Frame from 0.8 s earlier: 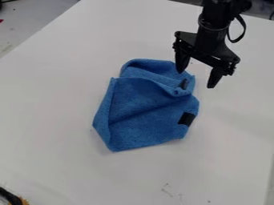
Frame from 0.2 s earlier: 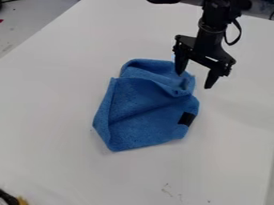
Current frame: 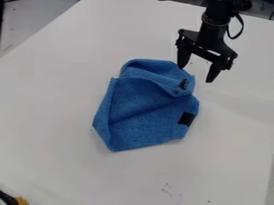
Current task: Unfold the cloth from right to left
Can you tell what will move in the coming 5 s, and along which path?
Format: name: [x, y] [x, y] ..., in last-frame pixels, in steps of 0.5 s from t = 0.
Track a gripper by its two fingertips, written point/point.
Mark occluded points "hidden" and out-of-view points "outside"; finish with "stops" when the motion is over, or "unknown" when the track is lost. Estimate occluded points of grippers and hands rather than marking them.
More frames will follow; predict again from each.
blue cloth: [146, 105] [146, 105] [146, 105] [146, 105] [146, 105] [146, 105] [145, 105] [143, 104] [141, 103] [130, 97] [119, 92]
black robot gripper: [181, 68]/[208, 82] [173, 75]/[200, 89] [173, 79]/[194, 90] [175, 86]/[185, 91] [176, 90]/[182, 93] [173, 90]/[184, 96] [166, 84]/[178, 91] [153, 69]/[161, 73] [139, 53]/[144, 55] [95, 49]/[100, 51] [50, 45]/[55, 47]

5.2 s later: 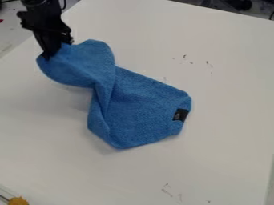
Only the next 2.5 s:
blue cloth: [117, 94] [110, 100] [101, 104] stops
black robot gripper: [45, 56]/[51, 58] [22, 74]/[27, 76] [4, 88]/[15, 92] [0, 83]/[18, 91] [0, 71]/[21, 83] [0, 60]/[24, 74]

